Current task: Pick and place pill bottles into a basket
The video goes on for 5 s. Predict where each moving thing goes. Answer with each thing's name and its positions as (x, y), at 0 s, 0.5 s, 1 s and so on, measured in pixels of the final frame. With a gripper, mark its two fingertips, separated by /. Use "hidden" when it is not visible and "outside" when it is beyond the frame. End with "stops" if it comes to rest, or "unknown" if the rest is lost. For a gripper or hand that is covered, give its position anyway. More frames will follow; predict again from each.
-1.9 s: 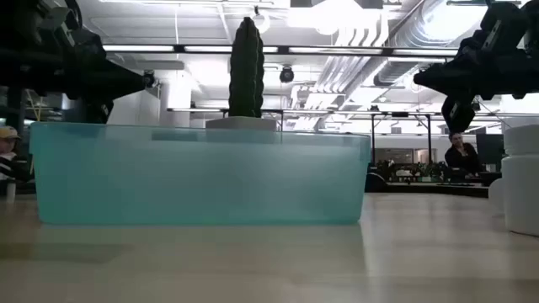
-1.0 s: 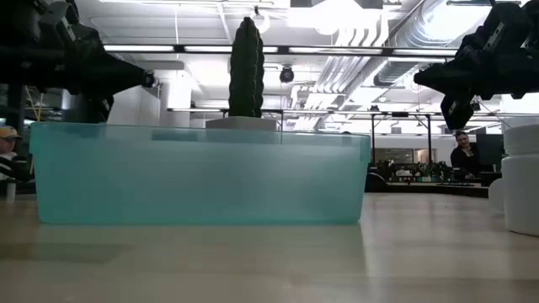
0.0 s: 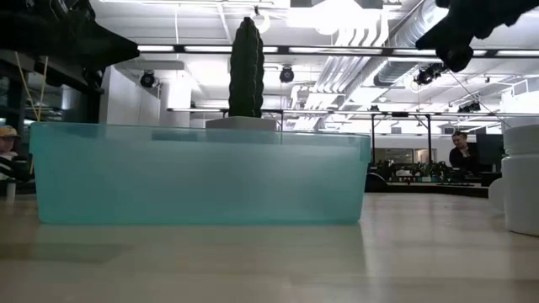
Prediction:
robot's left gripper: (141, 55)/(138, 46) (140, 60)/(137, 52) (139, 62)/(137, 54) (138, 69)/(135, 62) (138, 69)/(135, 61) (138, 69)/(135, 62) (138, 70)/(135, 62) (137, 72)/(134, 65) (137, 72)/(134, 65) (134, 81)/(132, 74) (134, 81)/(132, 74)
robot's right gripper: (413, 47)/(413, 47) (432, 76)/(432, 76) (450, 85)/(450, 85) (450, 87)/(450, 87) (448, 94)/(446, 99) (480, 110)/(467, 131) (527, 113)/(487, 134) outside/(511, 149) (523, 145)/(487, 154) outside/(505, 173) (537, 182)/(498, 189)

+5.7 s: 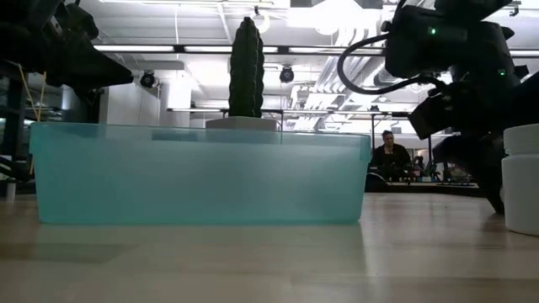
white pill bottle: (529, 198) hidden hidden hidden (501, 178) (413, 125) (297, 63) (230, 47) (196, 66) (183, 101) (166, 120)
robot's right gripper: outside/(504, 215) outside/(521, 215) outside/(529, 213) outside/(527, 213) (505, 192)/(483, 195) (382, 120)/(373, 127) (267, 39)/(269, 51) (207, 25)/(210, 41) (175, 32)/(180, 49) (161, 69)/(166, 83) (147, 94)/(154, 105)

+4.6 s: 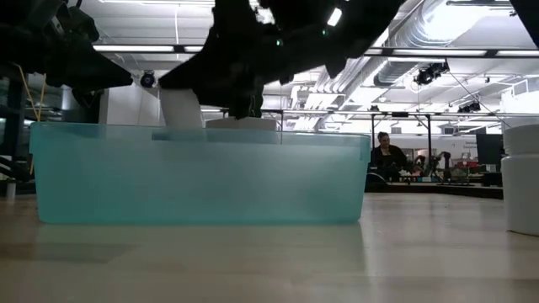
white pill bottle: (180, 108) (164, 120) (155, 123) (156, 125) hidden hidden hidden hidden hidden hidden hidden
translucent teal plastic basket: (200, 175) (200, 175) (200, 175) (197, 175) (182, 175) (169, 174) (166, 173) (161, 173) (150, 174) (141, 175) (141, 175)
robot's right gripper: (160, 83)/(165, 95) (146, 99)/(153, 110) (139, 98)/(147, 108) (141, 98)/(149, 107) (74, 93)/(85, 103) (86, 131)/(96, 138) (95, 146)/(105, 152) (95, 146)/(118, 157) (90, 140)/(107, 150) (90, 63)/(103, 82) (171, 100)/(180, 112)

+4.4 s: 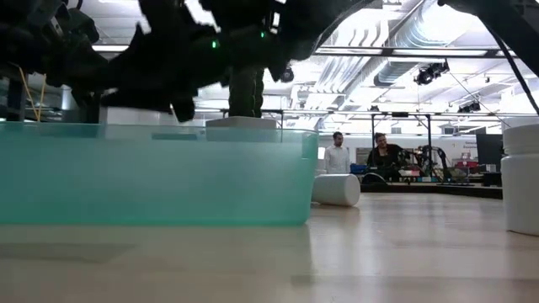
robot's right gripper: (85, 77)/(99, 95) (150, 87)/(160, 101) (231, 109)/(239, 117) (274, 122)/(288, 129) (307, 132)/(323, 136) (302, 136)/(322, 140) (312, 148)/(331, 149) (313, 152)/(331, 153) (308, 169)/(326, 169) (308, 175)/(326, 175) (302, 183)/(323, 184)

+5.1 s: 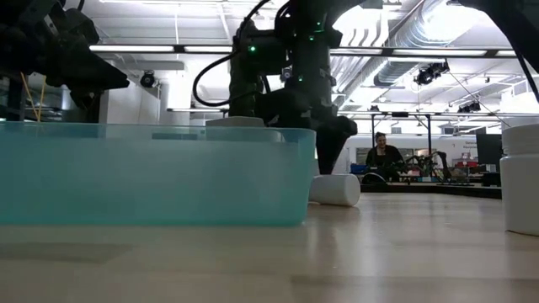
white pill bottle: (331, 189) (331, 189) (332, 188) (336, 184) (340, 180) (332, 150) (310, 113) (250, 74) (201, 44) (150, 39) (114, 72)
translucent teal plastic basket: (139, 175) (126, 175) (118, 175) stops
robot's right gripper: (301, 183)/(323, 184) (306, 199)/(327, 198) (309, 203)/(324, 202) (312, 203)/(323, 202) (316, 194)/(327, 194) (318, 173)/(328, 175) (280, 114)/(291, 123) (219, 68)/(229, 82) (178, 18)/(189, 36) (123, 16)/(141, 36) (87, 58)/(110, 78)

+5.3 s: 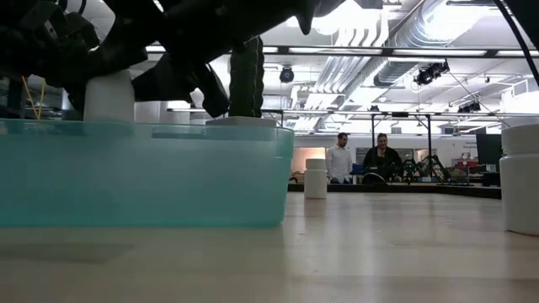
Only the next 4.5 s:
white pill bottle: (109, 101) (112, 114) (100, 123) (91, 115) (27, 128) hidden (27, 148) (30, 128) hidden hidden
robot's right gripper: (85, 77)/(110, 95) (88, 86)/(111, 103) (73, 92)/(96, 109) (64, 83)/(87, 99) outside/(21, 106) outside/(27, 136) outside/(24, 124) outside/(27, 104) outside/(29, 118) (7, 122)/(53, 135)

